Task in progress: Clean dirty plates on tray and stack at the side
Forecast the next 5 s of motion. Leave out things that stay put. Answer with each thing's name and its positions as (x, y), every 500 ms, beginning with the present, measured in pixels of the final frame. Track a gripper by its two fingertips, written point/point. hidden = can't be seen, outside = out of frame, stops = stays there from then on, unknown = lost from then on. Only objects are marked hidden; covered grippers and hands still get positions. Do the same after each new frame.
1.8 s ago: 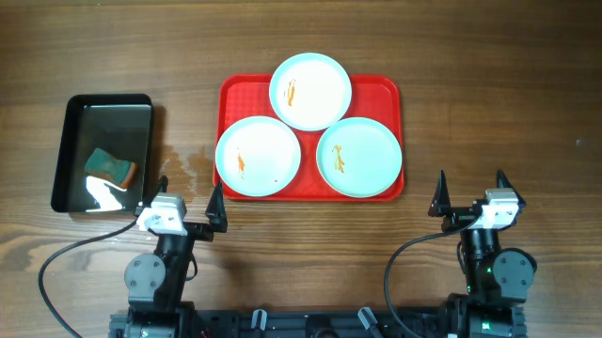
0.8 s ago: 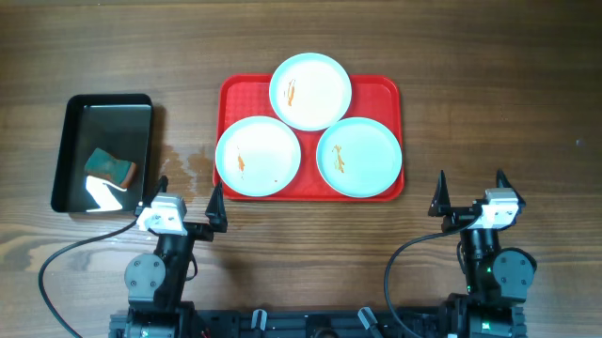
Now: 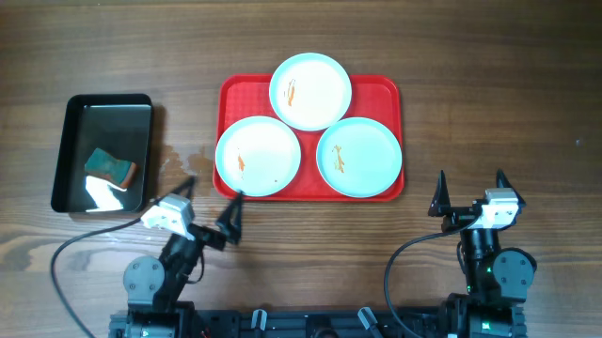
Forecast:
green and orange sponge: (110, 168) (110, 168) hidden hidden (110, 168) (110, 168) (112, 166) (107, 158) (104, 156) (108, 166) (108, 167)
robot's left gripper: (201, 177)/(242, 192) (248, 199)/(263, 228) (174, 158)/(214, 138) (104, 121)/(137, 81) (98, 161)/(120, 126) (108, 182)/(127, 151) (116, 172)/(125, 156) (122, 159)/(122, 158) (103, 159)/(108, 149) (107, 181)/(122, 156) (120, 169)/(120, 169)

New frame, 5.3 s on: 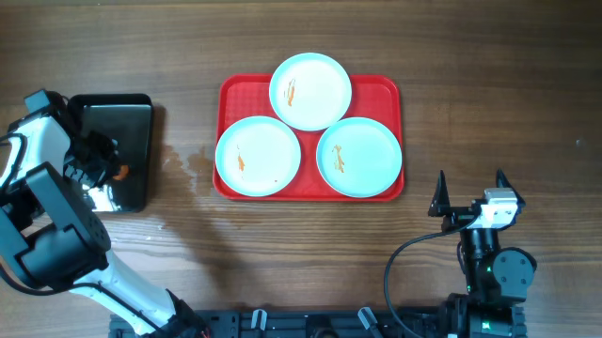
green and orange sponge: (107, 167) (111, 166) (111, 166) (111, 166) (110, 168) (109, 173) (109, 173) (109, 173) (111, 171) (111, 151) (92, 106)
robot's left gripper: (121, 169)/(121, 169) (94, 173)/(115, 136) (90, 162)/(107, 134) (96, 166)/(110, 144) (104, 156)/(104, 156) (87, 177)/(113, 141) (100, 184)/(121, 156) (100, 175)/(116, 153) (107, 171)/(114, 162) (110, 141)/(110, 141) (94, 103)/(94, 103)

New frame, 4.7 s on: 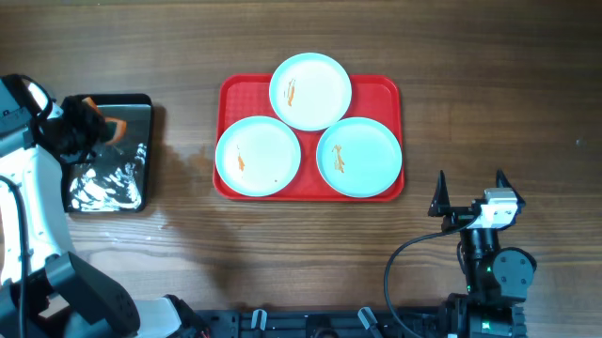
green and orange sponge: (103, 121) (86, 96) (78, 86) (93, 96) (118, 146) (114, 140) (108, 139) (83, 118) (78, 112) (100, 134) (138, 143)
robot's left gripper: (103, 119)/(103, 119) (87, 94)/(87, 93) (81, 85)/(81, 85) (96, 94)/(96, 94) (121, 145)/(121, 145) (96, 122)/(96, 122) (71, 95)/(72, 95) (103, 130)/(103, 130) (108, 147)/(108, 147) (86, 115)/(86, 115) (65, 98)/(65, 98)

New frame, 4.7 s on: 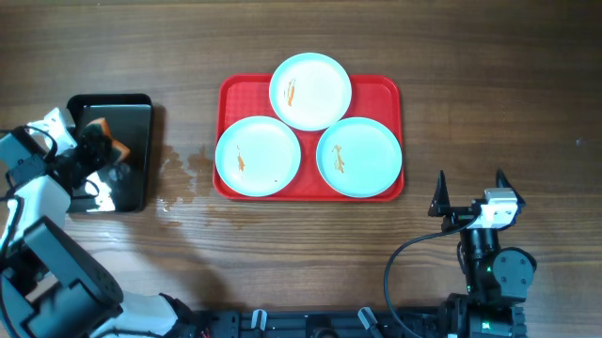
green and orange sponge: (107, 142) (158, 145) (209, 147) (261, 150) (269, 155) (269, 156) (264, 154) (259, 154) stops
robot's left gripper: (109, 138)/(109, 138) (98, 137)/(98, 137) (116, 74)/(116, 74) (266, 147)/(266, 147) (274, 154)/(274, 154) (274, 156)/(274, 156) (257, 152)/(267, 149) (252, 158)/(262, 155) (248, 162)/(262, 158) (248, 162)/(262, 157) (253, 158)/(269, 153)
robot's right gripper: (442, 172)/(496, 171) (442, 172)/(496, 171) (442, 172)/(496, 171) (442, 172)/(496, 171) (442, 172)/(496, 171) (418, 191)/(432, 172) (386, 135)/(400, 138) (297, 139)/(339, 134) (293, 139)/(311, 139) (293, 141)/(307, 142) (297, 144)/(299, 144)

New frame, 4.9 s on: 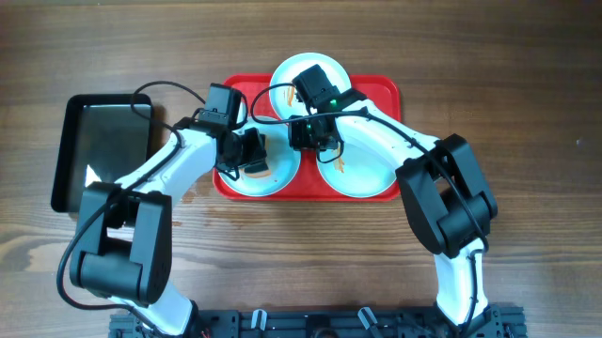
green and orange sponge: (257, 156) (264, 155) (272, 154) (254, 152) (241, 144) (266, 137) (244, 143) (245, 151) (255, 159) (229, 153) (195, 144)
robot's left gripper: (252, 157)/(266, 153) (263, 151)/(270, 149) (280, 151)/(280, 151) (247, 153)/(247, 153) (233, 146)/(234, 146) (274, 135)/(274, 135) (242, 144)/(242, 144) (255, 152)/(255, 152) (260, 160)/(260, 160) (218, 158)/(218, 158) (199, 134)/(199, 134)

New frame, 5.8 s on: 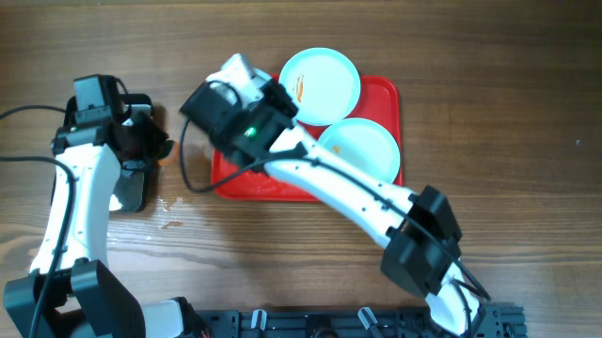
green and orange sponge: (160, 148) (154, 150) (154, 150) (160, 147) (178, 142) (226, 144) (258, 154) (260, 161) (261, 163) (262, 156) (262, 149)
light blue plate: (256, 101) (262, 91) (252, 112) (256, 120) (260, 129) (254, 142) stops
robot's left gripper: (158, 144)/(158, 143) (150, 147)/(150, 147) (150, 146)/(150, 146) (149, 145)/(149, 145) (167, 138)/(167, 138) (228, 135)/(228, 135) (260, 154)/(260, 154) (271, 164)/(271, 164) (245, 168)/(245, 168) (229, 137)/(229, 137) (263, 149)/(263, 149)
robot's right gripper: (280, 87)/(280, 86) (282, 76)/(282, 76) (269, 96)/(269, 96) (347, 75)/(347, 75) (299, 131)/(300, 131) (297, 147)/(298, 147) (297, 150)/(298, 150) stops

